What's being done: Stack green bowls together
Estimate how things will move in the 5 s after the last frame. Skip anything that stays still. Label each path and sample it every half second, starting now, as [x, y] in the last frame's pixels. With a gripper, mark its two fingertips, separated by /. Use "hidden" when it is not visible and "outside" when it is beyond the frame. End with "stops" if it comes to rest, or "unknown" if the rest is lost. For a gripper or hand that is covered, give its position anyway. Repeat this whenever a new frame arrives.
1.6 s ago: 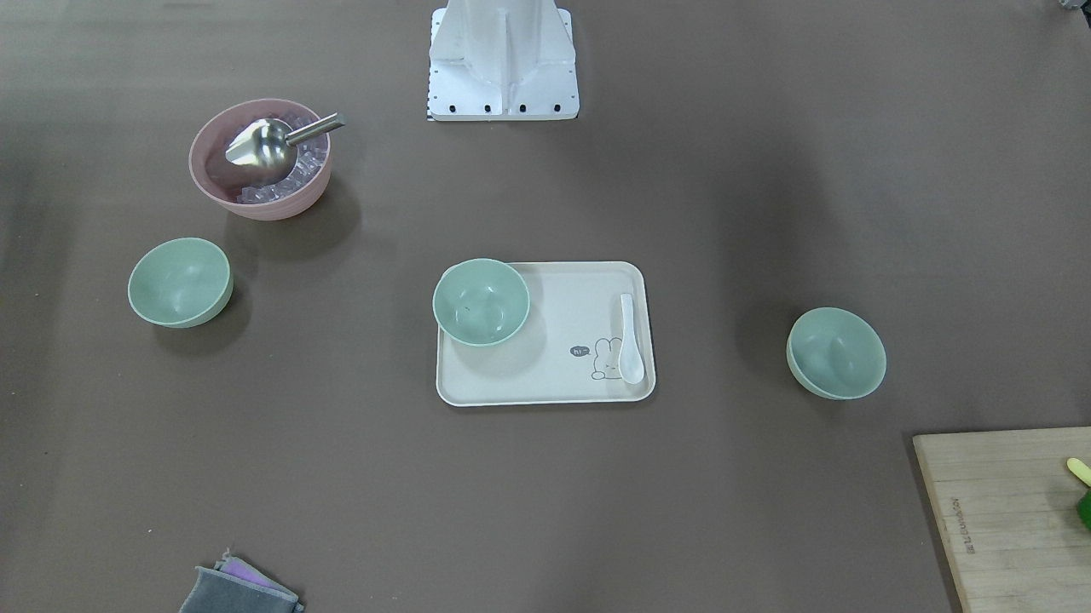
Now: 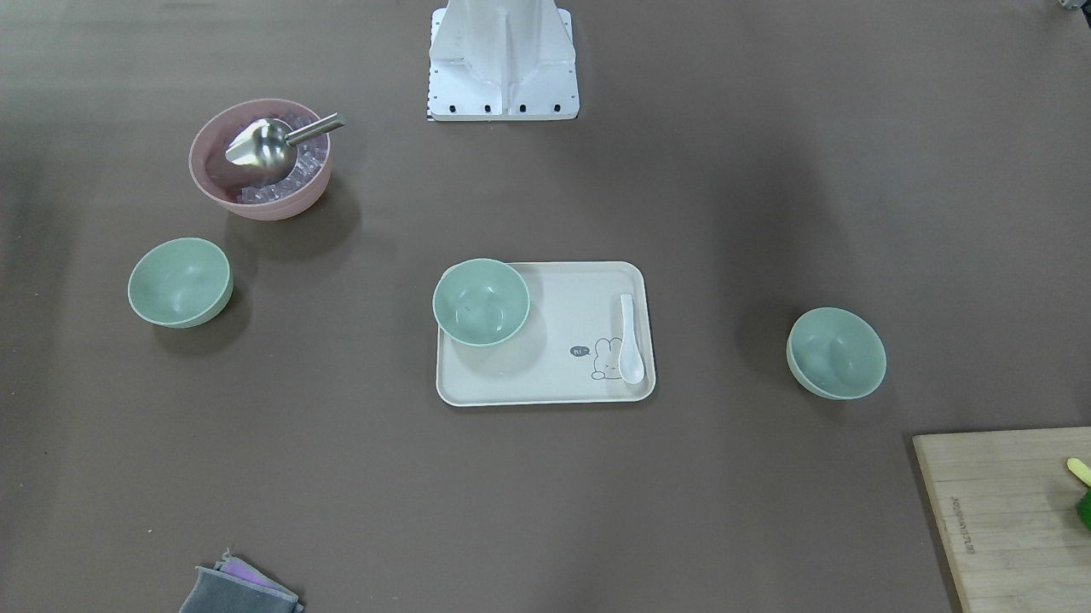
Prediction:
robot's left gripper: outside outside outside outside outside/[1068, 277] [985, 320]/[922, 318] [941, 347]/[880, 345] [906, 347]/[854, 345] [893, 347]/[857, 346] stops

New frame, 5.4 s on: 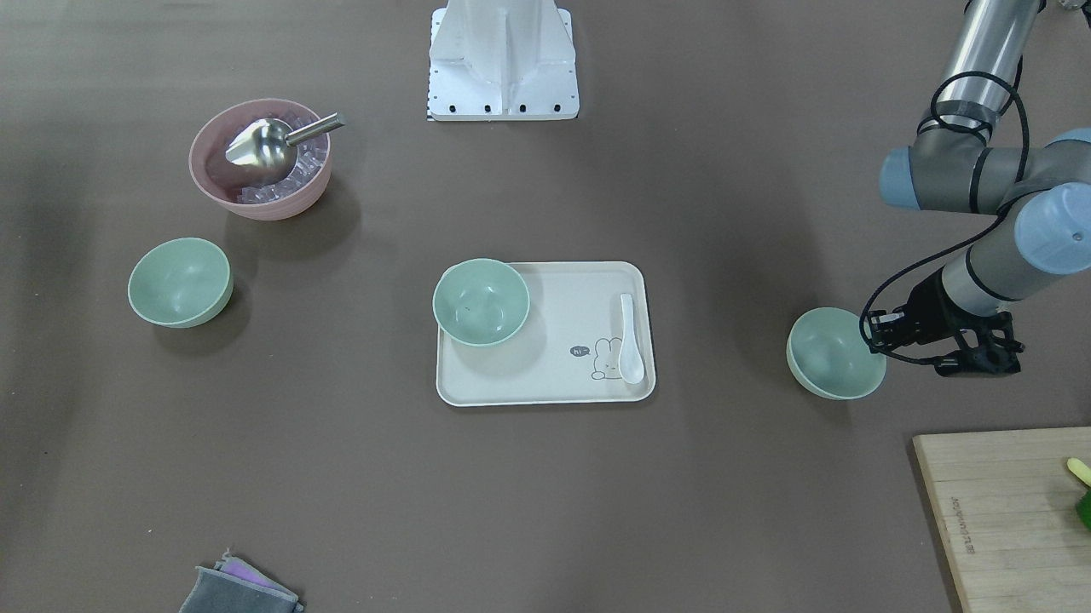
green bowl: [835, 354] [832, 353] [828, 353] [805, 354] [776, 355] [763, 355] [755, 354] [752, 354] [751, 353] [731, 346] [644, 317]
robot's left gripper: [882, 349]/[868, 349] [874, 348]/[872, 348] [877, 348]/[875, 348] [855, 350]/[852, 350] [832, 346]/[829, 346] [805, 342]/[803, 342] [804, 341]/[801, 342] [804, 342]/[801, 342] [804, 342]/[802, 342] [797, 340]/[795, 340] [697, 310]/[695, 311]
robot's right gripper: outside outside outside [65, 339]/outside [138, 331]/[71, 332] [161, 291]/[97, 295] [170, 276]/[115, 280] [156, 279]/[135, 280] [148, 280]/[145, 280] [131, 282]/[128, 282] [118, 283]/[114, 283]

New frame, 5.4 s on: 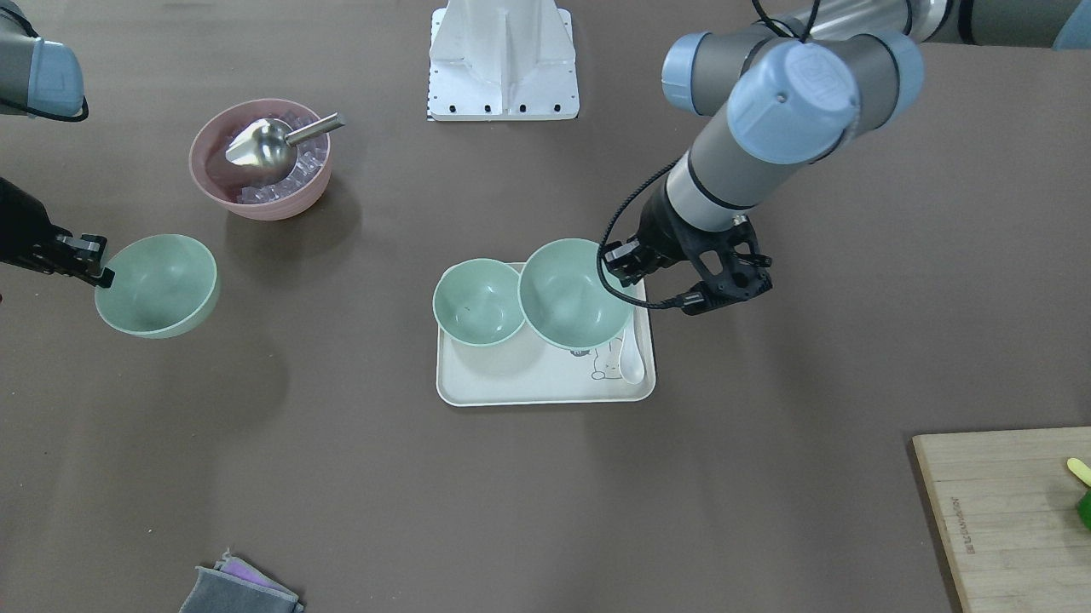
green bowl: [578, 295] [536, 285] [494, 275] [482, 278] [481, 286] [478, 288] stops
robot's left gripper: [625, 280]/[622, 281] [564, 262]/[562, 262] [534, 259]/[532, 259] [531, 265]/[528, 265] [528, 273]/[526, 273] [523, 273]/[521, 273] [523, 279]/[521, 279] stops

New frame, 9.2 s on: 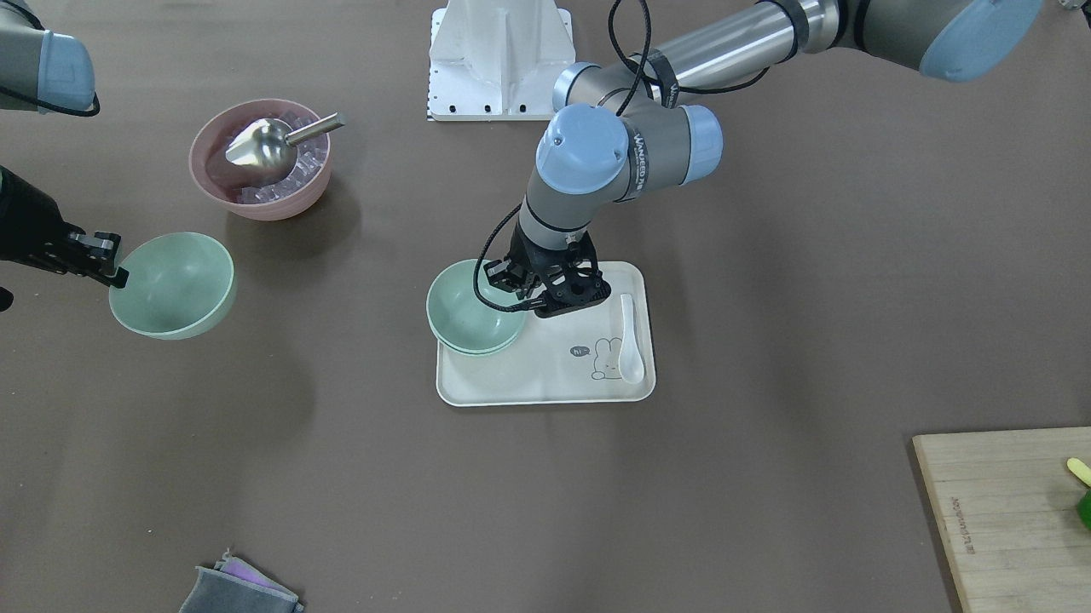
green bowl: [172, 286] [182, 285] [191, 285] [236, 282] [340, 277] [410, 290] [452, 301] [464, 296] [473, 294] stops
robot's left gripper: [522, 294]/[519, 295] [532, 296]/[512, 301] [548, 285]/[489, 296] [606, 283]/[542, 290] [720, 287]/[652, 291] [745, 287]/[676, 289] stops
robot's right gripper: [131, 286]/[127, 286] [130, 286]/[127, 286] [135, 285]/[132, 285] [185, 282]/[181, 282] [297, 277]/[293, 277] [367, 312]/[364, 312] [414, 309]/[411, 310] [425, 305]/[422, 306] [429, 302]/[426, 303] [430, 304]/[427, 304] [432, 311]/[429, 311]

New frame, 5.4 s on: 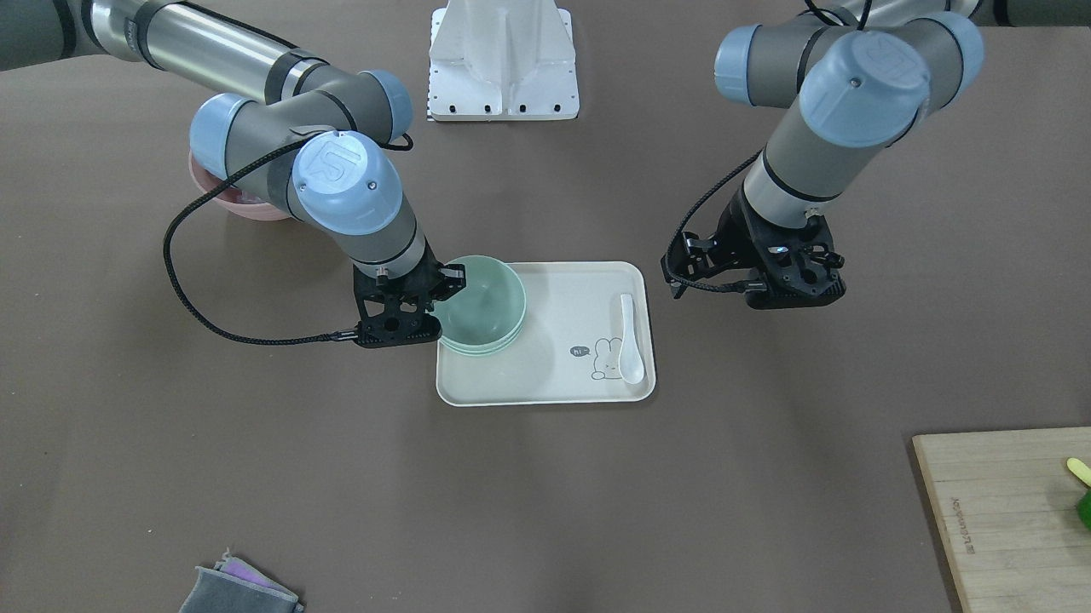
robot's left gripper: [743, 290]/[675, 293] [742, 291]/[675, 294] [742, 292]/[675, 295] [742, 292]/[675, 295] [743, 293]/[675, 296] [742, 292]/[675, 296] [775, 296]/[705, 300] [949, 311]/[868, 310] [1065, 296]/[989, 296] outside/[1046, 282] outside/[1080, 268]
robot's right gripper: [433, 313]/[430, 313] [433, 314]/[430, 315] [433, 320]/[430, 320] [433, 321]/[430, 321] [435, 321]/[431, 321] [457, 317]/[413, 322] [437, 305]/[366, 309] [257, 319]/[179, 323] outside outside outside

